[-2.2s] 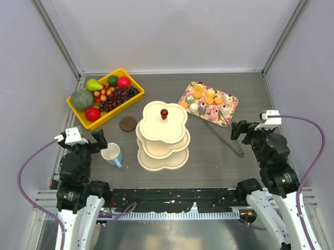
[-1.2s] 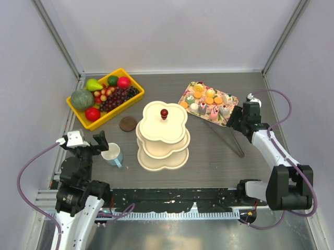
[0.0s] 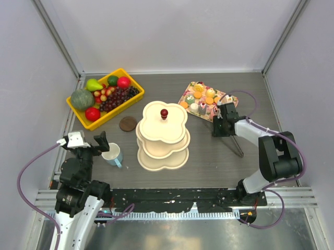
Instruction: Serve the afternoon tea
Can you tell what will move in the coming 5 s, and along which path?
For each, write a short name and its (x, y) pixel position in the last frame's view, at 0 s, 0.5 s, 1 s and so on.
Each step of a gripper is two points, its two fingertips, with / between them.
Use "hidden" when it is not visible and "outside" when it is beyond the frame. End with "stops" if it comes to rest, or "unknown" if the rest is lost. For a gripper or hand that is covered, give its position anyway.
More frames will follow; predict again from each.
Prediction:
metal tongs: (229, 139) (218, 142) (222, 134) (223, 127) (223, 124) (223, 124) (223, 122) (221, 116) (220, 111) (219, 110) (219, 114)
robot's left gripper: (82, 133)/(103, 131) (81, 134)/(103, 131) (74, 129)/(97, 129) (117, 106)/(133, 113) (171, 93)/(188, 100) (199, 90)/(217, 96) (208, 97)/(220, 100) (210, 97)/(219, 99) (203, 89)/(211, 89) stops
robot's right gripper: (213, 135)/(218, 135) (210, 135)/(211, 135) (215, 128)/(216, 128) (217, 117)/(218, 116) (213, 120)/(213, 120) (213, 121)/(214, 121) (212, 119)/(213, 119) (210, 120)/(214, 117) (213, 123)/(231, 115) (209, 127)/(227, 119) (213, 123)/(217, 121)

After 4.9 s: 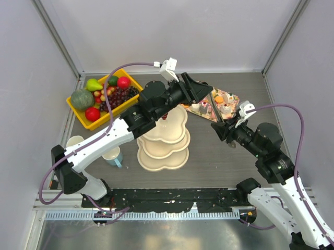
robot's left gripper: (204, 87)/(211, 87) (198, 91)/(214, 90) (202, 90)/(218, 88) (203, 88)/(216, 86) (202, 89)/(215, 87) (203, 91)/(211, 88) (202, 93)/(208, 89) (199, 93)/(205, 88) (199, 93)/(204, 88) (199, 93)/(204, 88) (158, 79)/(171, 71)
robot's right gripper: (212, 123)/(217, 120) (215, 122)/(219, 120) (214, 122)/(217, 120) (212, 124)/(215, 122) (210, 125)/(213, 123) (210, 127)/(215, 124) (206, 124)/(211, 120) (206, 123)/(211, 119) (207, 125)/(214, 120) (210, 124)/(214, 121) (215, 124)/(218, 122)

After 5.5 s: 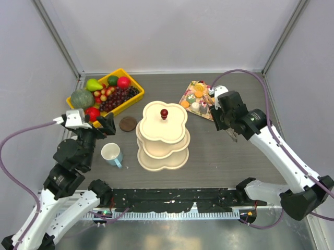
metal tongs: (220, 117) (226, 114) (222, 117) (222, 119) (222, 122) (213, 143) (206, 160) (198, 160) (193, 157) (193, 156) (200, 155)
pink cake slice: hidden (214, 113) (214, 113) (215, 110) (215, 108) (199, 125) (192, 141) hidden hidden hidden hidden
robot's left gripper: (89, 114)/(111, 112) (73, 127)/(97, 123) (70, 131)/(94, 126) stops
robot's right gripper: (217, 122)/(224, 119) (222, 121)/(231, 119) (219, 126)/(230, 124) (217, 127)/(227, 126) (219, 129)/(226, 128) (210, 149)/(217, 147) (201, 166)/(206, 163) (194, 163)/(199, 161) (188, 160)/(193, 157) (187, 159)/(195, 154) (195, 161)/(204, 156)

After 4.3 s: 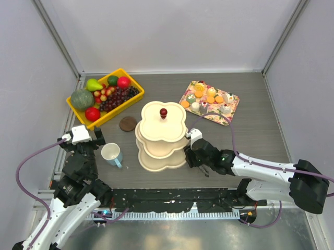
metal tongs: (191, 156) (196, 156) (207, 153) (223, 133) (215, 118) (210, 114) (213, 117) (213, 131) (210, 154) (200, 171) (182, 173)
grey cake slice with red topping: (204, 108) (204, 108) (204, 108) (204, 108) (204, 108) hidden (208, 106) (203, 114) (195, 134) (181, 155) (162, 160)
robot's right gripper: (186, 159)/(193, 155) (191, 160)/(200, 154) (201, 157)/(210, 153) (217, 137)/(227, 136) (209, 125)/(219, 123) (205, 121)/(216, 120) (209, 123)/(215, 122) (214, 131)/(221, 130) (204, 159)/(210, 157) (197, 175)/(202, 171) (183, 179)/(188, 174)

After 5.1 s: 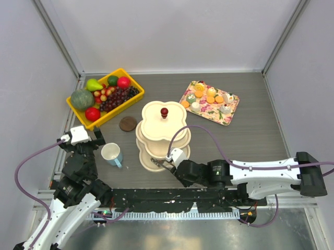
metal tongs: (177, 173) (168, 170) (163, 168) (163, 168) (173, 171) (191, 168) (210, 161) (225, 132) (237, 102) (237, 96) (237, 96)
grey cake slice with red topping: (156, 161) (147, 155) (145, 151) (145, 149) stops
robot's right gripper: (178, 177)/(182, 172) (169, 171)/(173, 166) (165, 167)/(170, 162) (164, 169)/(171, 160) (173, 175)/(179, 166) (192, 177)/(198, 171) (209, 164)/(216, 160) (221, 132)/(229, 131) (233, 108)/(241, 108) (234, 102)/(243, 101) (231, 105)/(241, 104)

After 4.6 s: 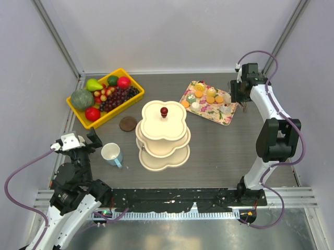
metal tongs: (237, 95) (237, 96) (237, 97) (235, 103) (231, 112) (215, 140) (206, 153) (196, 166) (188, 171) (179, 169) (174, 169)
white roll cake: (229, 98) (229, 98) (229, 98) (226, 98) (223, 97) (203, 127) (190, 141) (178, 154) hidden hidden hidden
robot's right gripper: (234, 102)/(243, 101) (231, 106)/(241, 105) (232, 108)/(238, 108) (238, 98)/(244, 98) (227, 113)/(233, 113) (211, 144)/(216, 143) (203, 159)/(208, 158) (191, 171)/(195, 168) (181, 174)/(185, 170) (176, 171)/(179, 167) (170, 171)/(174, 166)

